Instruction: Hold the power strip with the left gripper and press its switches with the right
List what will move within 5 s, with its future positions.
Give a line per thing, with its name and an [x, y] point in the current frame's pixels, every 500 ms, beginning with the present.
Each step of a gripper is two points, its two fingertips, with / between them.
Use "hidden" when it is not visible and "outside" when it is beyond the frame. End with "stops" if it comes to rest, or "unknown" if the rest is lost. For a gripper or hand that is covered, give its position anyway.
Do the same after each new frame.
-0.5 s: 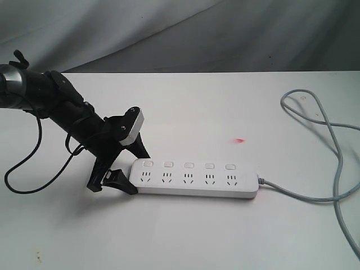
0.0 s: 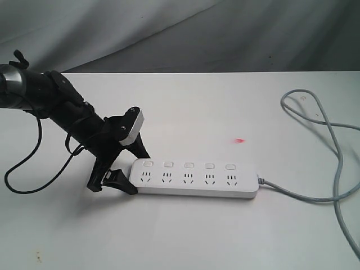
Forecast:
robot's left gripper: [149, 162]/[137, 192] [149, 162]/[137, 192] [149, 162]/[137, 192] [149, 162]/[137, 192] [149, 162]/[137, 192] [148, 162]/[136, 193] [146, 146]/[136, 182] [127, 75]/[128, 76] outside outside outside

